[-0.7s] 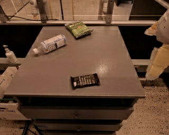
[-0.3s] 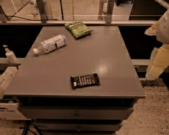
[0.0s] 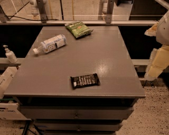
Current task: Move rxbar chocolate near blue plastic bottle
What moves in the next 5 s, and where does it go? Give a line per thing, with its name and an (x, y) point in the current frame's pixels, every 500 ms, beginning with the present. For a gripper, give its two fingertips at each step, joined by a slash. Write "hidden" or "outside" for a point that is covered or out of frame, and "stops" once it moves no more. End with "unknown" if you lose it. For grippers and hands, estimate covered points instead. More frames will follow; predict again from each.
black rxbar chocolate bar: (85, 81) (85, 81) (85, 81) (85, 81) (85, 81) (85, 81) (85, 81) (86, 81) (86, 80) (85, 76) (82, 71)
robot gripper: (148, 79)/(145, 33) (133, 83)/(133, 40) (120, 87)/(121, 46) (108, 92)/(111, 52) (96, 96)/(100, 58) (91, 95)/(95, 63) (86, 94)/(90, 69) (87, 88)/(89, 72) (87, 84)/(88, 72) (86, 80)/(88, 69) (83, 74)/(85, 64)

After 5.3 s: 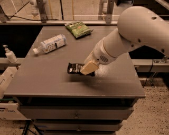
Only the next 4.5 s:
black rxbar chocolate bar: (81, 70) (74, 64) (69, 59) (65, 53) (62, 49) (58, 48) (58, 50) stops
clear plastic bottle with blue label: (51, 44) (51, 44) (51, 44) (51, 44) (50, 43) (48, 42) stops
robot gripper: (82, 73)/(85, 62) (76, 64)/(79, 57) (73, 55)/(74, 51) (68, 49)/(70, 45) (64, 45)/(65, 41) (60, 44)/(62, 40) (57, 46)/(61, 40) (55, 50)/(61, 38) (55, 54)/(64, 33) (61, 55)/(70, 33)

